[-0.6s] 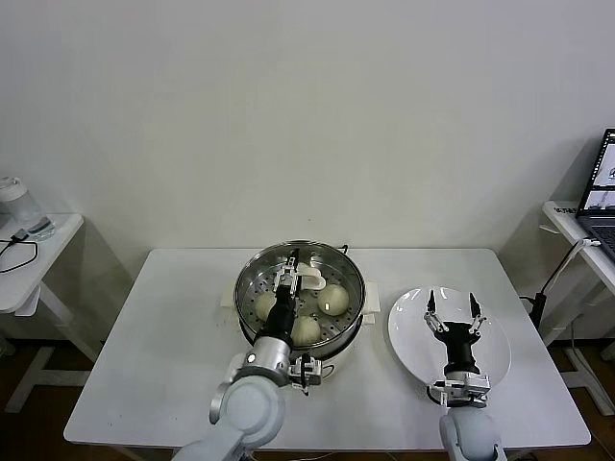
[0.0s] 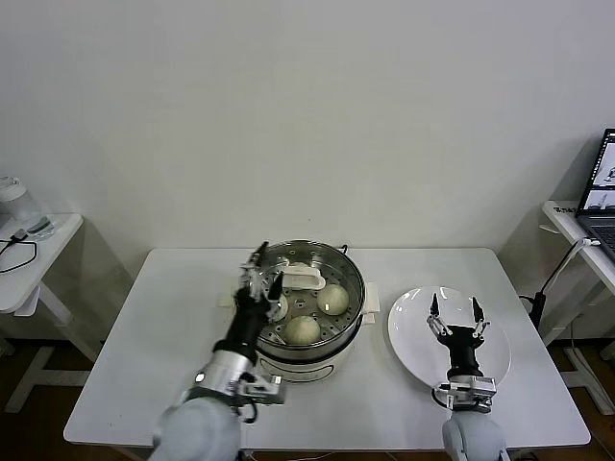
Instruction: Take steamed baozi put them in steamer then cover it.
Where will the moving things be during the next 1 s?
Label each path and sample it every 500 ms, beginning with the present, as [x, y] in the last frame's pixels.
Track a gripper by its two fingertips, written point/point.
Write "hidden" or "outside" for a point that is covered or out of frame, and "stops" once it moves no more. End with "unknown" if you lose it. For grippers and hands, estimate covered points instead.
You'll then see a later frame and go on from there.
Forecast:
robot's left gripper: [272, 247]/[286, 277] [201, 240]/[242, 263] [176, 270]/[217, 285]
robot's right gripper: [478, 300]/[439, 296] [471, 308]/[433, 302] [468, 314]/[430, 308]

